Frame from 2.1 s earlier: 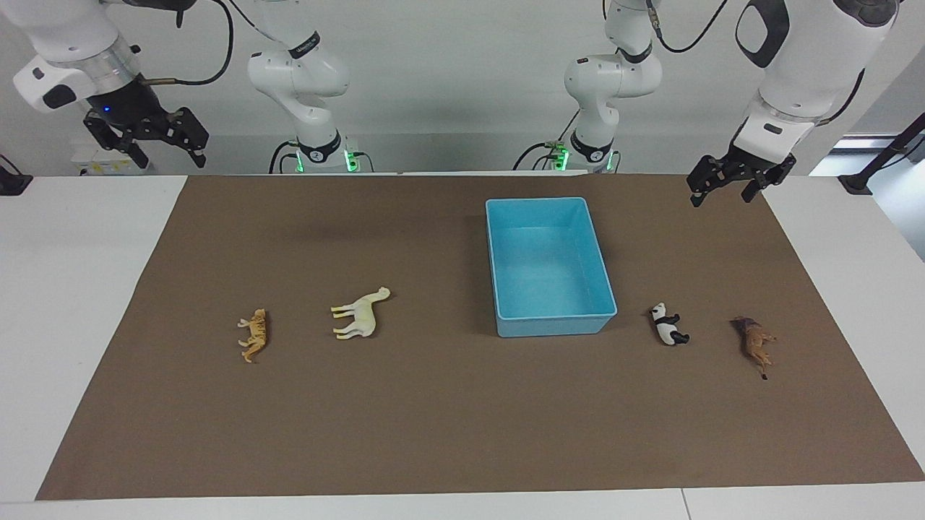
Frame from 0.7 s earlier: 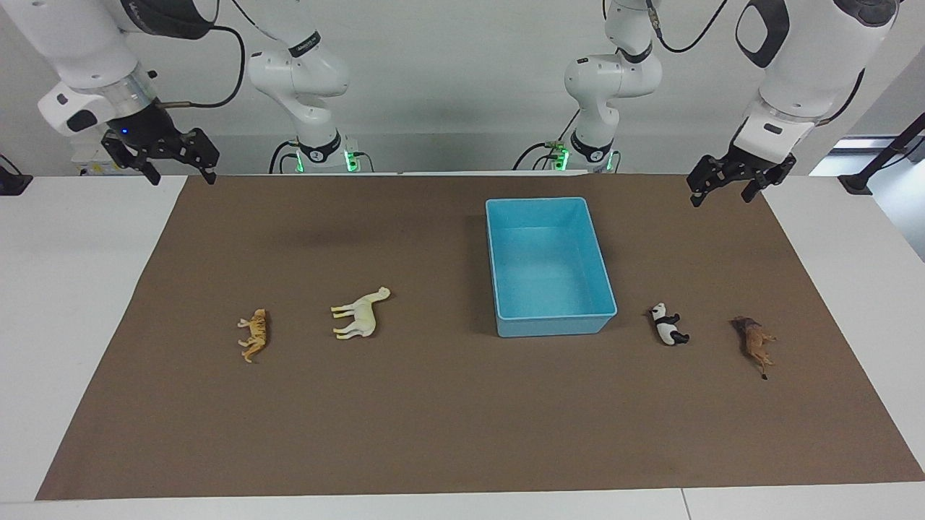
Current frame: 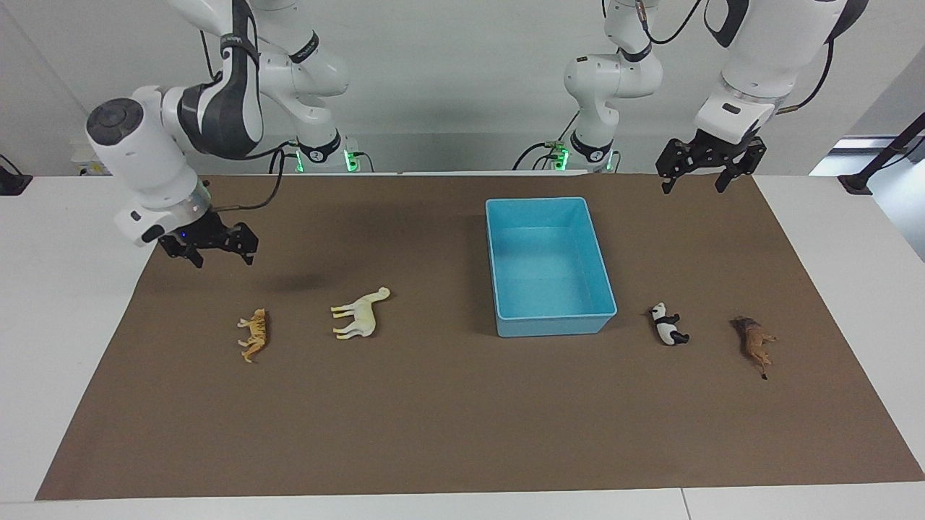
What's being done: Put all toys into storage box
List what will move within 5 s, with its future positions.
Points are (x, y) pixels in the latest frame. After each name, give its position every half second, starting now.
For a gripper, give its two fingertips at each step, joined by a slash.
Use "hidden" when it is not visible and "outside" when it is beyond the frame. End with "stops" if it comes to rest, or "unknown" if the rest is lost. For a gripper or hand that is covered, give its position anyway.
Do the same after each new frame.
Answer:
orange toy tiger: (254, 334) (254, 334) (254, 334) (254, 335) (252, 339) (270, 325) (385, 275) (534, 240) (555, 274) (572, 308) (569, 309)
black and white toy panda: (668, 325) (668, 325) (668, 325) (668, 325) (668, 325) (668, 326) (668, 327) (671, 329) (664, 317) (624, 275) (569, 269)
robot's left gripper: (670, 190)/(720, 187) (703, 240)/(749, 235) (703, 297)/(744, 291) (695, 307)/(731, 297) (683, 316)/(716, 303) (672, 322)/(702, 306) (654, 329)/(685, 314) (657, 330)/(677, 320) (677, 321)/(695, 311) (605, 272)/(625, 260) (558, 262)/(587, 246)
robot's right gripper: (205, 283)/(251, 280) (218, 328)/(262, 320) (233, 341)/(277, 330) (236, 342)/(271, 333) (247, 341)/(262, 337) (277, 315)/(294, 312) (454, 247)/(470, 249) (542, 248)/(556, 249) (534, 256)/(564, 264) (430, 262)/(473, 274) (341, 320)/(384, 319)

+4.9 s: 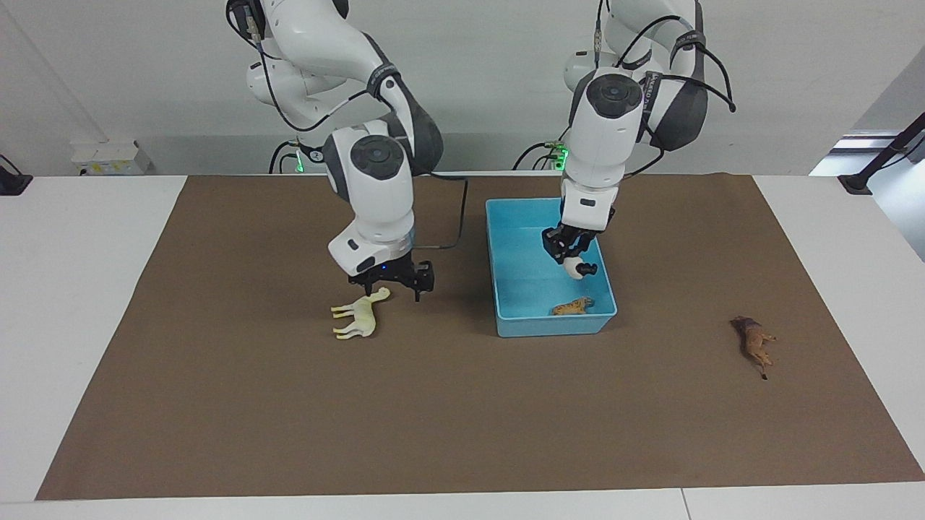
cream toy horse: (361, 313) (361, 313) (360, 315) (359, 315) (436, 290) (554, 269) (555, 297) stops
black and white toy panda: (577, 264) (549, 284) (542, 289) (542, 289) (542, 289) (542, 287) stops
brown toy lion: (754, 342) (754, 342) (754, 342) (754, 342) (754, 342) (758, 339) (755, 323) (704, 290) (607, 277) (571, 279) (567, 263)
robot's left gripper: (557, 261)/(581, 248) (632, 273)/(671, 256) (753, 305)/(791, 292) (749, 325)/(781, 311) (736, 325)/(767, 312) (743, 325)/(756, 319) (758, 307)/(773, 301) (659, 264)/(674, 255) (574, 246)/(589, 238) (586, 244)/(619, 224) (698, 215)/(739, 200)
robot's right gripper: (355, 311)/(398, 312) (342, 320)/(383, 318) (342, 325)/(379, 323) (354, 326)/(373, 324) (471, 255)/(493, 256) (548, 271)/(570, 272) (503, 260)/(542, 273) (331, 285)/(379, 290) (206, 303)/(259, 300) (159, 241)/(214, 238) (160, 186)/(215, 184)

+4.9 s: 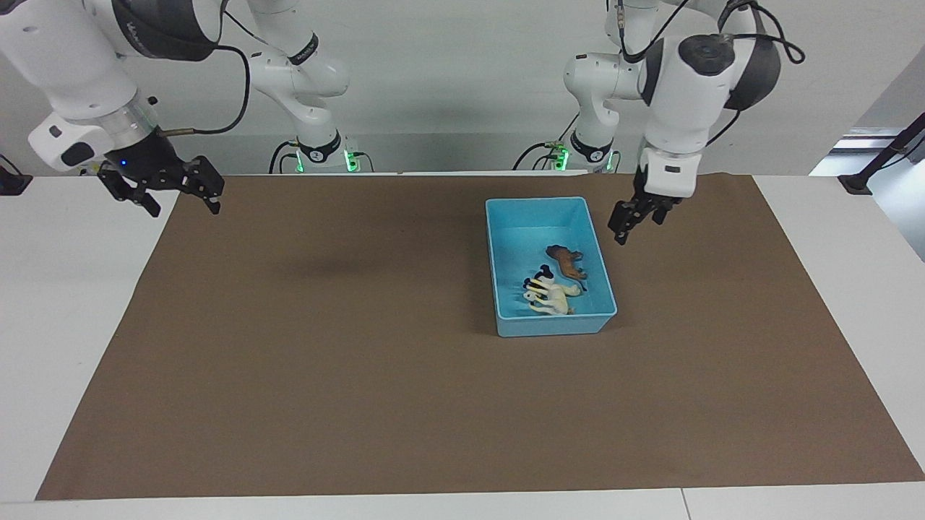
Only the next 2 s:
robot's left gripper: (671, 228)/(709, 211) (723, 188)/(767, 177) (721, 180)/(766, 170) (711, 189)/(756, 179) (706, 195)/(751, 185)
robot's right gripper: (157, 192)/(212, 190) (166, 181)/(219, 179) (153, 168)/(209, 167) stops

